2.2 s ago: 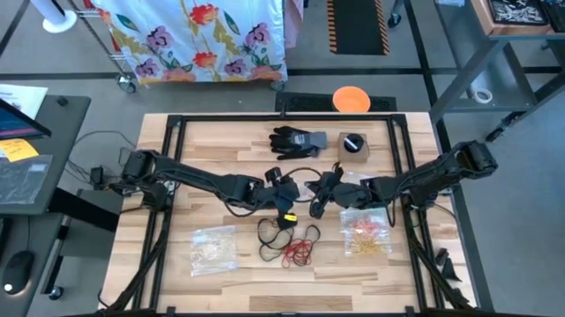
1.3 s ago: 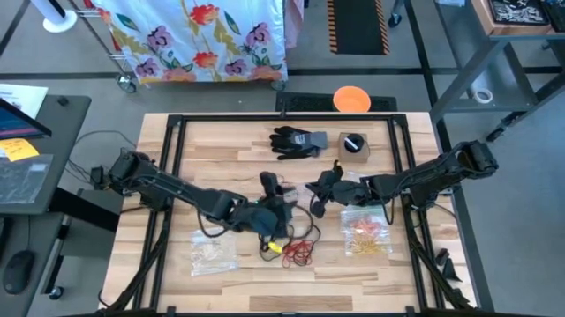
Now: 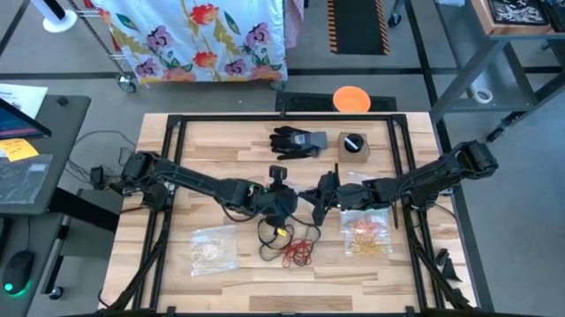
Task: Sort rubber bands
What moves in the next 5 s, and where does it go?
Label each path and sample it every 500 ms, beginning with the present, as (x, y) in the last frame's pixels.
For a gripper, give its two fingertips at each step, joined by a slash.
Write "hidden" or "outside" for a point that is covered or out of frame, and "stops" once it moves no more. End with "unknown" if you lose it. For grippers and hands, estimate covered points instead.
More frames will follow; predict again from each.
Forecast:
clear plastic zip bag: (296, 192) (298, 199) (299, 203) (300, 206) (298, 203) (296, 191) (300, 183) (303, 182) stops
robot's left gripper: (292, 189)/(292, 189) (296, 190)/(296, 190) (299, 192)/(296, 201) (294, 194)/(292, 211) (297, 193)/(294, 209) (282, 194)/(279, 211) (259, 198)/(260, 216) (263, 200)/(264, 215) (268, 188)/(272, 202) (270, 193)/(273, 207) (273, 208)/(273, 208)
robot's right gripper: (300, 194)/(300, 194) (298, 196)/(298, 196) (298, 199)/(298, 199) (298, 200)/(298, 200) (298, 200)/(298, 200) (306, 191)/(306, 191) (323, 174)/(323, 174) (324, 176)/(324, 176) stops

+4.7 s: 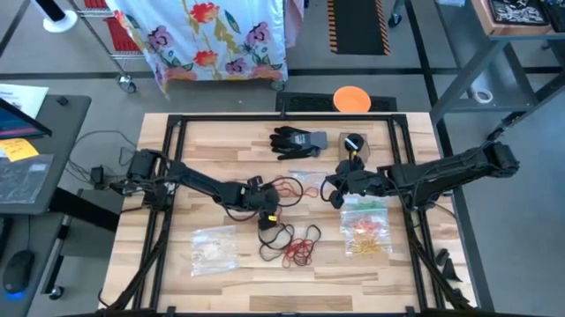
robot's left gripper: (270, 198)/(274, 209) (276, 209)/(276, 209) (284, 192)/(284, 192) (279, 202)/(279, 202) (277, 208)/(277, 208) (277, 200)/(278, 202) (277, 198)/(278, 202) (279, 197)/(280, 200) (270, 191)/(271, 193) (257, 193)/(257, 194) (275, 186)/(278, 191)

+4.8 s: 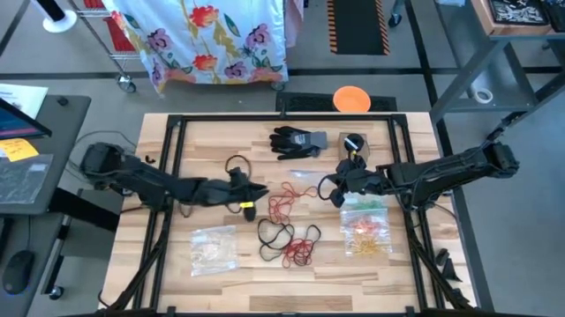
clear plastic zip bag: (307, 181) (308, 185) (309, 189) (310, 189) (309, 189) (304, 192) (300, 194) (297, 195) stops
red rubber band: (286, 194) (286, 194) (286, 194) (286, 195) (285, 198) (283, 204) (284, 205) (284, 206) (284, 207) stops
robot's left gripper: (266, 189)/(267, 191) (287, 185)/(290, 192) (288, 179)/(290, 185) (283, 183)/(286, 189) (280, 194)/(280, 194) (294, 191)/(294, 191) (296, 171)/(296, 171) (297, 180)/(297, 180) (298, 168)/(298, 168) (298, 175)/(298, 175) (300, 182)/(300, 182)
robot's right gripper: (328, 178)/(328, 178) (329, 181)/(329, 181) (329, 185)/(329, 185) (329, 185)/(329, 185) (329, 183)/(329, 183) (322, 187)/(322, 187) (313, 192)/(313, 192) stops

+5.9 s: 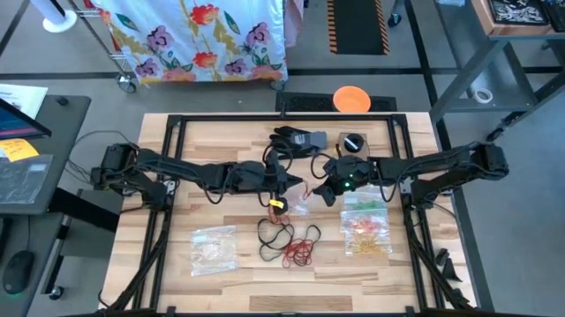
clear plastic zip bag: (297, 201) (297, 201) (297, 201) (297, 197) (298, 177) (300, 167) (303, 173) (305, 177) (305, 180) (305, 183) (303, 187)
red rubber band: (305, 191) (306, 185) (305, 189) (300, 195) (301, 181) (303, 173) (307, 176) (308, 179) (308, 182) (308, 185) (305, 189)
red rubber band: (280, 210) (280, 210) (280, 210) (280, 210) (282, 208) (284, 206) (284, 206) (284, 207) (293, 201) (308, 192) (312, 176)
robot's left gripper: (302, 180)/(302, 180) (302, 170)/(302, 170) (302, 175)/(302, 175) (301, 176)/(302, 183) (274, 200)/(276, 206) (283, 203)/(284, 208) (289, 196)/(291, 201) (290, 197)/(291, 202) (295, 200)/(295, 201) (314, 187)/(314, 187) (316, 154)/(316, 154)
robot's right gripper: (313, 192)/(313, 192) (313, 192)/(313, 192) (313, 192)/(313, 192) (313, 192)/(313, 192) (314, 187)/(314, 187) (320, 166)/(320, 166) (324, 171)/(324, 171) (324, 176)/(324, 176) (324, 176)/(324, 176) (323, 179)/(323, 179) (318, 183)/(318, 183)

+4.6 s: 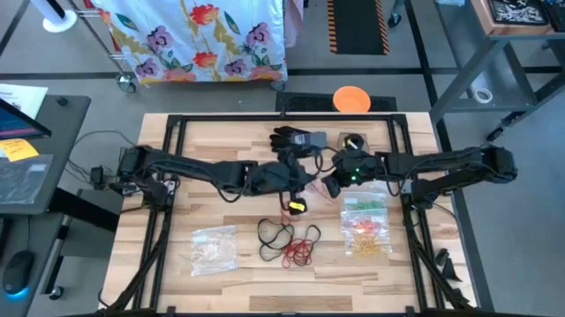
red rubber band: (311, 190) (313, 173) (313, 169) (313, 173) (313, 178) (311, 180) (309, 181) (307, 182) (305, 180) stops
robot's left gripper: (315, 179)/(315, 179) (317, 154)/(317, 154) (322, 151)/(322, 151) (320, 160)/(320, 160) (322, 163)/(322, 163) (316, 163)/(316, 163) (305, 166)/(305, 166) (306, 166)/(307, 171) (307, 191)/(308, 197) (289, 207)/(290, 213) (297, 209)/(298, 214)

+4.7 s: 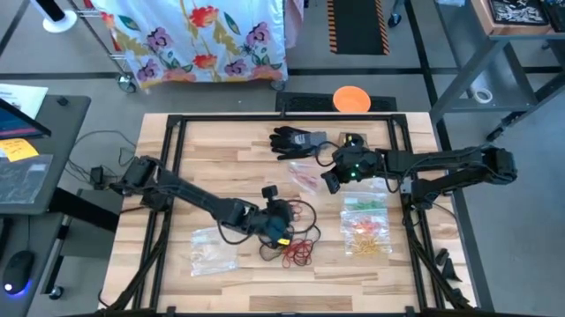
red rubber band: (290, 210) (290, 210) (290, 210) (290, 210) (290, 210) (284, 207) (269, 198) (254, 189) (262, 190) (270, 190) (274, 190)
robot's left gripper: (293, 206)/(294, 211) (298, 209)/(299, 214) (296, 208)/(297, 214) (287, 198)/(289, 203) (286, 198)/(287, 203) (289, 203)/(289, 204) (278, 200)/(278, 200) (255, 186)/(256, 187) (248, 180)/(253, 186) (256, 182)/(260, 188) (254, 188)/(254, 189)

